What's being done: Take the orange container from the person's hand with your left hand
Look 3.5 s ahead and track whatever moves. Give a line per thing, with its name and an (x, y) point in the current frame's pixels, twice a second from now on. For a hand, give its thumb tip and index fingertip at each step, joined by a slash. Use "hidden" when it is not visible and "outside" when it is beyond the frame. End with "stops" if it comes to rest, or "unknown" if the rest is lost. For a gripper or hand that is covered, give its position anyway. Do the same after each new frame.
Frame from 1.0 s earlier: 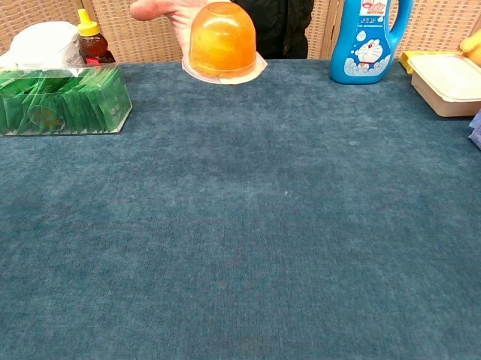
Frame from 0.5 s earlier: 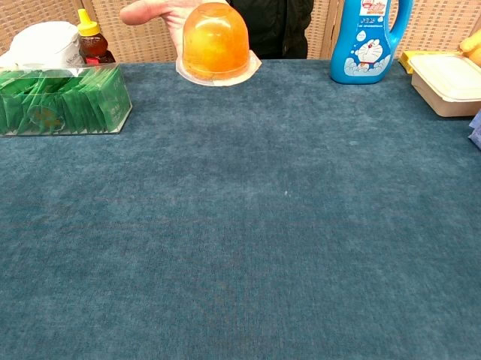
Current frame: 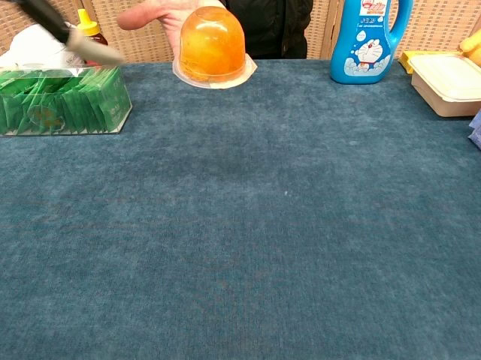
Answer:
orange jelly container: (213, 49) (213, 40) (214, 33) (207, 29) (192, 30) (201, 12) (128, 80) (95, 133)
robot left hand: (122, 60)/(128, 0) (236, 72)/(244, 0) (242, 62)/(246, 3) (240, 52)/(238, 16) (244, 28)/(225, 19) (259, 2)/(237, 0) (179, 82)/(162, 74) (137, 133)/(124, 126)
person's hand: (119, 21)/(206, 70) (116, 17)/(204, 67) (117, 14)/(204, 63) (111, 11)/(198, 59) (104, 7)/(188, 58) (110, 11)/(205, 66) (127, 7)/(211, 63) (138, 3)/(208, 59)

